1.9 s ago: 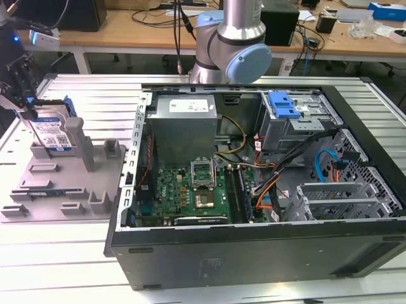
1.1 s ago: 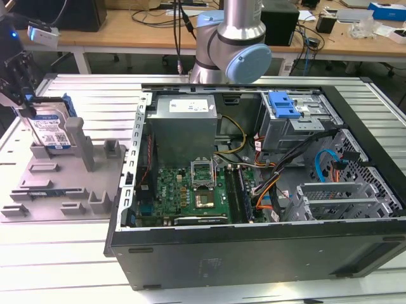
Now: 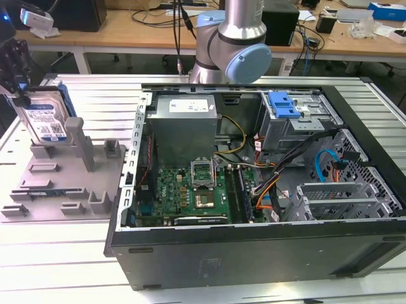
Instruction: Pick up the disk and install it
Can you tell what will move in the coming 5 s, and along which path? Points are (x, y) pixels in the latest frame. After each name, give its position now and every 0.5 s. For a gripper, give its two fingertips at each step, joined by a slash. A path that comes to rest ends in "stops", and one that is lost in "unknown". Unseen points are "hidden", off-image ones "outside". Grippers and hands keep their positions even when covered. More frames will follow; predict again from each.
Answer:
hard disk in blue caddy: (44, 117) (42, 112) (39, 108) (36, 103) (29, 85) (21, 68) (15, 53) (14, 51) (13, 50) (14, 48) (16, 47)
gripper: (31, 99)/(26, 107) (29, 94)/(23, 102) (26, 89)/(20, 97) (22, 81)/(16, 89) (18, 74)/(11, 81) (7, 53)/outside outside outside outside outside outside

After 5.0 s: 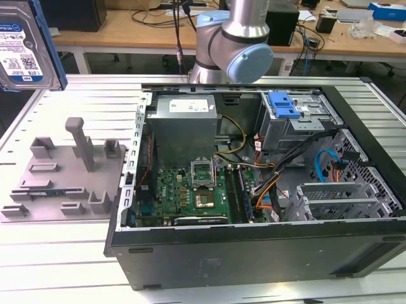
hard disk in blue caddy: (16, 47) (19, 48) (22, 50) (26, 53) (29, 56) (33, 59) (45, 62) (60, 67) (77, 71) (95, 75) (115, 79)
gripper: outside outside (0, 21)/outside (2, 24)/outside (6, 27)/outside (12, 30)/(3, 37) (24, 33)/(16, 41) (37, 36)/(29, 44) (56, 40)/(49, 49) (76, 44)/(70, 53) (100, 49)/(95, 59)

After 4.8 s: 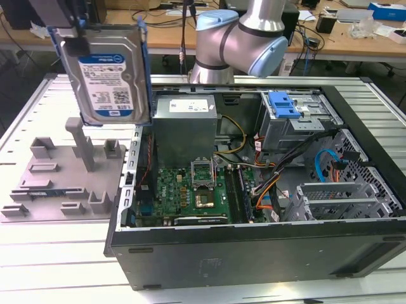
hard disk in blue caddy: (106, 77) (129, 82) (152, 87) (174, 92) (197, 98) (223, 103) (248, 109) (273, 114) (276, 114) stops
gripper: (87, 47)/(82, 56) (112, 52)/(107, 61) (135, 57)/(132, 67) (157, 62)/(156, 72) (178, 66)/(178, 77) (197, 70)/(198, 82) (225, 76)/(227, 88) (256, 82)/(261, 95) stops

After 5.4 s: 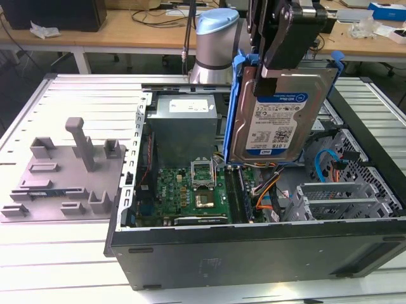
hard disk in blue caddy: (278, 115) (295, 121) (309, 126) (310, 127) (310, 127) (316, 127) (327, 129) (337, 129) (348, 130) (359, 130) (367, 131)
gripper: (258, 82)/(264, 95) (285, 90)/(293, 103) (290, 93)/(298, 108) (290, 94)/(298, 109) (291, 94)/(298, 109) (295, 95)/(303, 110) (308, 96)/(317, 111) (319, 97)/(329, 111) (333, 98)/(343, 112) (342, 98)/(353, 113) (353, 98)/(364, 113)

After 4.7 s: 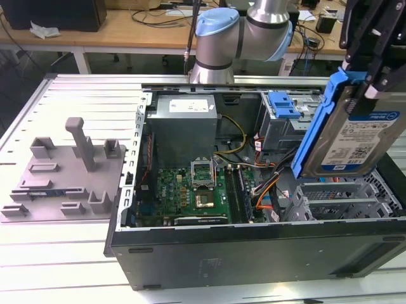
hard disk in blue caddy: (361, 130) (371, 131) (376, 131) (379, 131) (379, 132) (379, 133) (379, 134) (379, 136) (378, 137) stops
gripper: (346, 98)/(358, 113) (357, 99)/(369, 113) (364, 99)/(376, 114) (364, 99)/(377, 114) (363, 100)/(376, 115) (363, 101)/(376, 116) (364, 102)/(376, 117) (363, 104)/(376, 119) (363, 106)/(375, 120) (362, 107)/(374, 122) (361, 109)/(373, 123)

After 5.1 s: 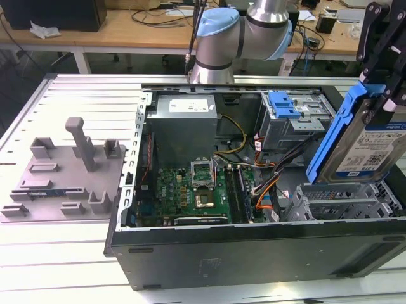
hard disk in blue caddy: (376, 140) (375, 141) (374, 142) (373, 144) (372, 146) (371, 148) (371, 150) (370, 151) (369, 153) (369, 155) (367, 156)
gripper: (361, 109)/(373, 124) (360, 111)/(372, 126) (359, 112)/(371, 127) (358, 114)/(370, 129) (357, 116)/(369, 131) (357, 118)/(369, 133) (357, 120)/(368, 135) (356, 122)/(368, 137) (356, 123)/(367, 139) (355, 125)/(366, 140) (354, 127)/(365, 142)

